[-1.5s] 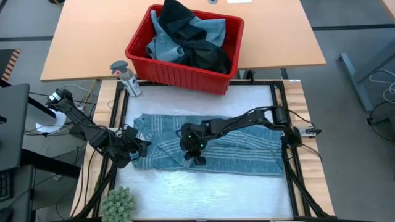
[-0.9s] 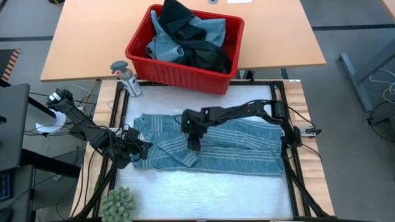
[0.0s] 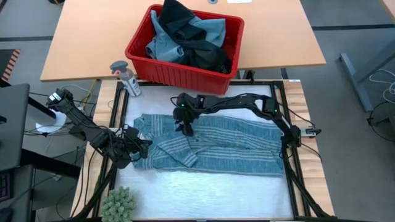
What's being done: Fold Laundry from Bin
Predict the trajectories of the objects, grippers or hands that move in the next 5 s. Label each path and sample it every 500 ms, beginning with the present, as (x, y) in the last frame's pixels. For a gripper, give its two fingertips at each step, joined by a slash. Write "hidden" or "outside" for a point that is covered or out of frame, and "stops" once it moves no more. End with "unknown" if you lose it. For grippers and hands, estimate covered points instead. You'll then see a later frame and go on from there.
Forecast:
robot's left gripper: (153, 142)/(153, 142) (153, 142)/(153, 142) (158, 133)/(159, 134) (169, 129)/(171, 133) (173, 129)/(174, 133) (173, 131)/(175, 135) (174, 130)/(175, 134) (175, 129)/(176, 134) (176, 128)/(176, 133) (177, 132)/(177, 137) (171, 131)/(170, 136)
robot's right gripper: (176, 131)/(175, 124) (180, 137)/(179, 131) (179, 132)/(178, 132) (175, 131)/(175, 131) (175, 132)/(175, 132) (177, 133)/(177, 133) (177, 133)/(177, 133) (179, 134)/(179, 133) (179, 135)/(179, 134) (179, 137)/(179, 136) (174, 130)/(174, 130)

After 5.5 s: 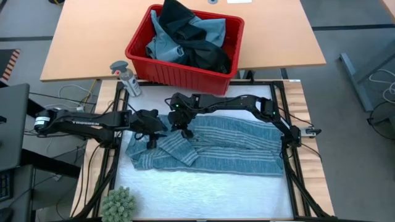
robot's right gripper: (171, 131)/(171, 130) (171, 131)/(171, 130) (170, 131)/(170, 130) (177, 124)/(177, 120) (203, 143)/(203, 139) (199, 135)/(202, 134) (195, 156)/(199, 155) (189, 149)/(194, 151) (190, 151)/(196, 152) (191, 150)/(197, 152) (187, 152)/(193, 154)

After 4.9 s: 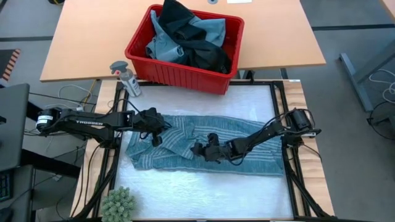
robot's left gripper: (168, 128)/(168, 128) (168, 128)/(168, 128) (168, 128)/(168, 128) (168, 128)/(168, 128) (168, 127)/(168, 127) (168, 126)/(168, 126) (168, 126)/(168, 126) (167, 123)/(167, 123) (165, 122)/(165, 122) (163, 125)/(163, 125) (159, 131)/(159, 131)
robot's right gripper: (190, 150)/(196, 152) (184, 155)/(190, 155) (187, 149)/(193, 147) (190, 151)/(196, 149) (190, 151)/(194, 149) (191, 148)/(192, 148) (190, 141)/(190, 141) (192, 132)/(192, 131) (190, 124)/(190, 124) (190, 128)/(190, 128) (189, 134)/(189, 134)

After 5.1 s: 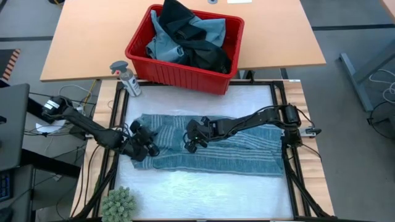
robot's left gripper: (158, 133)/(158, 133) (157, 133)/(157, 134) (157, 128)/(160, 132) (159, 128)/(162, 131) (162, 129)/(162, 129) (162, 123)/(162, 123) (159, 124)/(159, 124) (158, 133)/(158, 133) (157, 137)/(157, 137) (158, 143)/(158, 143) (159, 147)/(159, 151)
robot's right gripper: (189, 134)/(189, 134) (188, 134)/(188, 134) (188, 134)/(188, 134) (188, 133)/(188, 133) (188, 133)/(188, 133) (188, 132)/(188, 132) (187, 132)/(187, 132) (185, 147)/(185, 147) (183, 154)/(183, 154) stops

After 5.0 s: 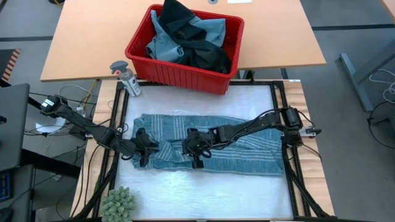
robot's left gripper: (159, 147)/(159, 151) (156, 141)/(157, 146) (158, 138)/(158, 141) (159, 141)/(159, 141) (161, 148)/(161, 148) (153, 162)/(153, 162) (155, 163)/(155, 163) (155, 162)/(155, 162) (155, 162)/(155, 162) (154, 158)/(154, 158) (154, 156)/(154, 156)
robot's right gripper: (183, 154)/(183, 154) (183, 155)/(183, 155) (183, 155)/(183, 155) (183, 155)/(183, 155) (183, 156)/(183, 156) (186, 161)/(186, 161) (187, 163)/(186, 162) (189, 171)/(187, 163) (194, 168)/(192, 159) stops

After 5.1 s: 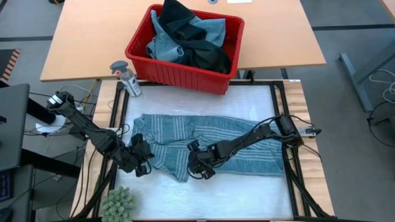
robot's left gripper: (154, 156)/(154, 156) (154, 156)/(154, 156) (155, 155)/(155, 155) (155, 155)/(155, 155) (155, 154)/(155, 154) (155, 151)/(155, 151) (155, 148)/(155, 148) (154, 143)/(154, 143) (154, 143)/(154, 143) (155, 148)/(155, 149) (155, 147)/(156, 151)
robot's right gripper: (193, 166)/(190, 159) (191, 166)/(188, 160) (192, 166)/(189, 160) (191, 162)/(190, 161) (188, 156)/(188, 156) (190, 152)/(190, 152) (189, 146)/(189, 146) (190, 143)/(190, 143) (191, 142)/(191, 141) (196, 147)/(195, 144) (191, 149)/(189, 144)

